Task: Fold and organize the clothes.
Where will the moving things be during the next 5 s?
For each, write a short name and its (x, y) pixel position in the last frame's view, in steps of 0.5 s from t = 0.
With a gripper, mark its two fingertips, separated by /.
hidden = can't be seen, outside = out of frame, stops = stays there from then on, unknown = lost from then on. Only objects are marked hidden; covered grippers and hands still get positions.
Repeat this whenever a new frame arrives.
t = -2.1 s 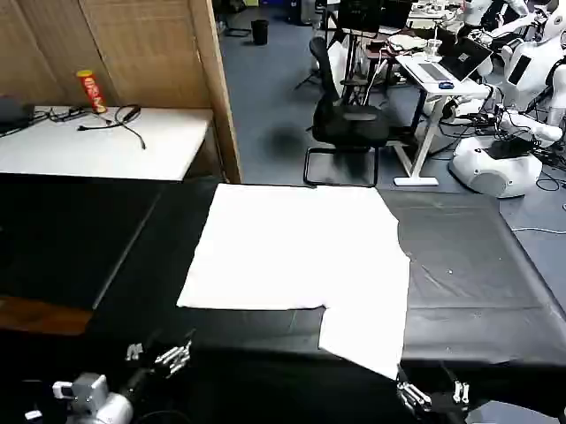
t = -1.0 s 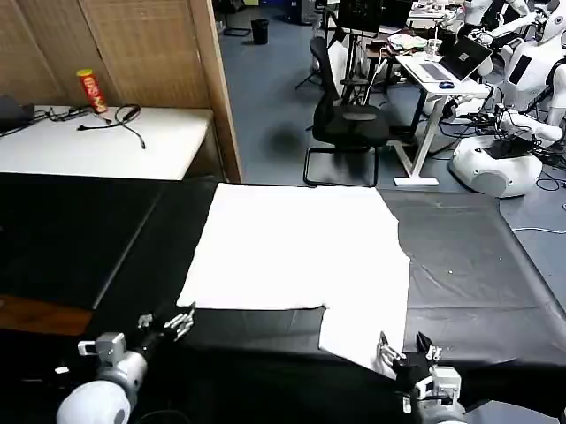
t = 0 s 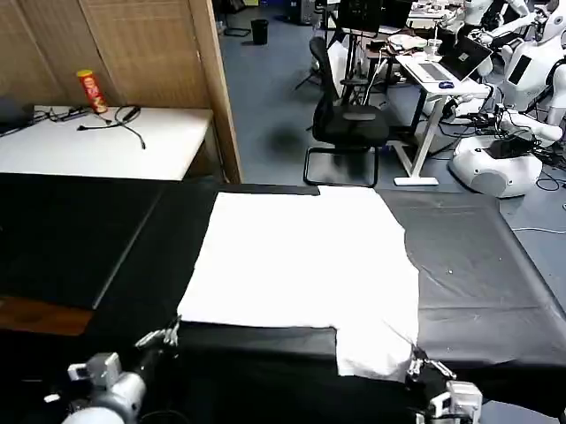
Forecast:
white T-shirt: (313, 275) (312, 272) (308, 254) (306, 244) (307, 243) (307, 243) (307, 247) (306, 269) (306, 280) stops
robot's left gripper: (185, 315)/(185, 315) (178, 300)/(178, 300) (183, 276)/(183, 276) (174, 263)/(202, 260) (175, 263)/(203, 261) (187, 284)/(195, 283) (192, 291)/(192, 291) (169, 313)/(189, 313) (147, 339)/(182, 340) (157, 269)/(189, 269) (180, 211)/(205, 209)
robot's right gripper: (415, 344)/(415, 344) (409, 306)/(409, 306) (406, 259)/(406, 259) (381, 246)/(408, 245) (381, 268)/(410, 265) (397, 281)/(414, 280) (408, 291)/(409, 291) (420, 316)/(423, 316) (402, 338)/(438, 335) (402, 235)/(435, 236) (373, 203)/(399, 203)

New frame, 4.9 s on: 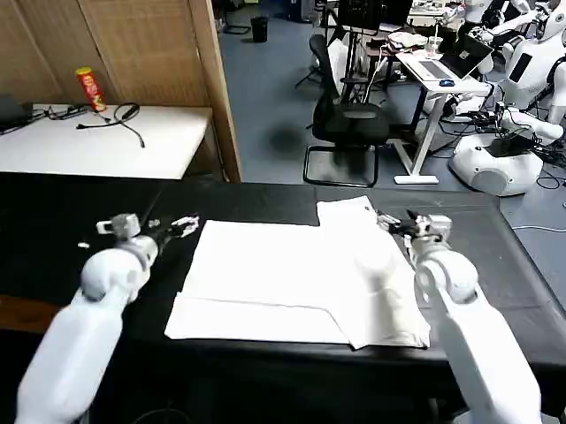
white T-shirt: (306, 280) (306, 280) (306, 280) (304, 281) (302, 282) (300, 283) (302, 297) (302, 301) (301, 304) stops
robot's left gripper: (176, 217)/(202, 215) (194, 214)/(217, 212) (212, 219)/(215, 219) (216, 221)/(216, 221) (215, 211)/(215, 211) (198, 219)/(198, 219) (193, 252)/(193, 252) (190, 278)/(190, 278) (174, 290)/(203, 298) (172, 275)/(202, 281) (187, 264)/(213, 262)
robot's right gripper: (378, 203)/(405, 204) (372, 205)/(396, 206) (372, 213)/(382, 213) (372, 211)/(373, 211) (379, 200)/(379, 200) (395, 214)/(395, 214) (403, 253)/(403, 253) (401, 288)/(402, 288) (389, 302)/(417, 294) (395, 268)/(425, 263) (383, 254)/(411, 254)

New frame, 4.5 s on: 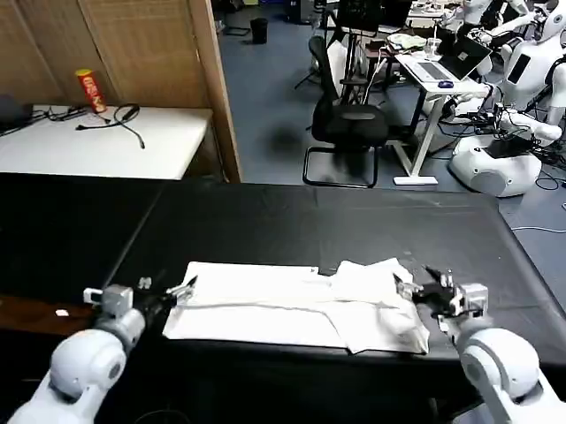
white T-shirt: (300, 307) (300, 307) (300, 307) (297, 300) (297, 300) (297, 300) (296, 300) (252, 297) (242, 296) (265, 296) (276, 297)
robot's left gripper: (172, 275)/(202, 281) (187, 264)/(213, 262) (201, 265)/(201, 265) (186, 256)/(212, 256) (172, 256)/(199, 257) (174, 285)/(200, 283) (194, 291)/(194, 291) (163, 278)/(163, 278) (149, 269)/(149, 269) (244, 277)/(244, 277) (308, 271)/(308, 271)
robot's right gripper: (395, 268)/(425, 263) (383, 254)/(411, 254) (390, 259)/(393, 259) (377, 257)/(404, 257) (388, 254)/(417, 253) (386, 254)/(417, 253) (385, 249)/(416, 247) (390, 246)/(421, 245) (391, 250)/(423, 250) (402, 263)/(435, 263) (398, 267)/(431, 267)

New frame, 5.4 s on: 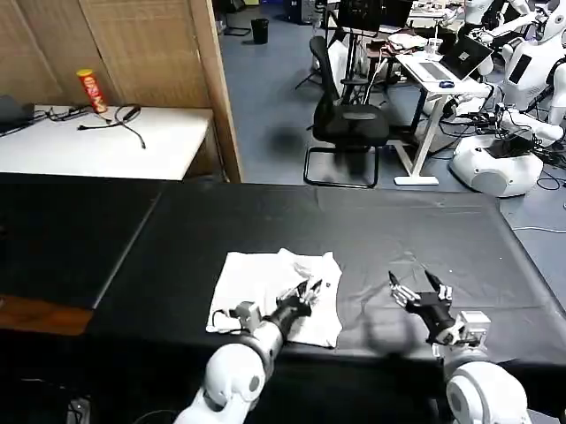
white T-shirt: (277, 298) (277, 298) (277, 298) (277, 298) (278, 298) (268, 295) (189, 276) (161, 249) (210, 268) (237, 282) (241, 284)
robot's left gripper: (304, 277)/(331, 279) (281, 255)/(306, 254) (225, 257)/(253, 258) (220, 268)/(246, 267) (227, 282)/(227, 282) (228, 283)/(228, 283) (170, 253)/(170, 253) (132, 215)/(132, 215) (236, 253)/(264, 256) (262, 248)/(292, 256) (239, 250)/(270, 257)
robot's right gripper: (395, 267)/(427, 267) (358, 269)/(387, 265) (312, 268)/(339, 260) (340, 264)/(369, 257) (349, 261)/(381, 255) (352, 257)/(384, 252) (357, 256)/(389, 251) (356, 259)/(387, 255) (349, 270)/(379, 267) (316, 278)/(344, 275) (300, 280)/(302, 279)

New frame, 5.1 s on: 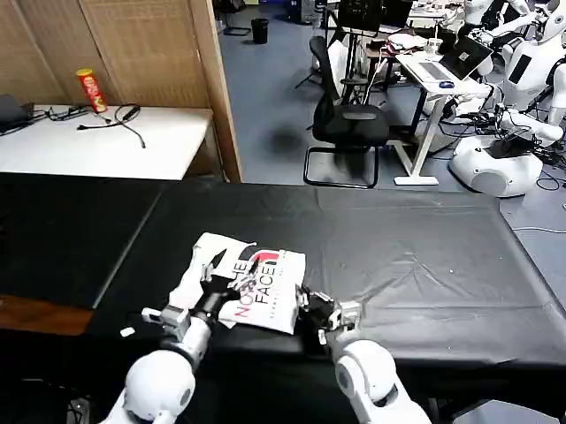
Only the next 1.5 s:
white T-shirt: (241, 284) (251, 284) (261, 284) (267, 284)
robot's left gripper: (236, 250)/(266, 257) (217, 257)/(248, 261) (197, 265)/(228, 268) (180, 309)/(214, 311)
robot's right gripper: (297, 281)/(300, 281) (309, 282)/(336, 277) (334, 282)/(363, 272) (363, 316)/(399, 310)

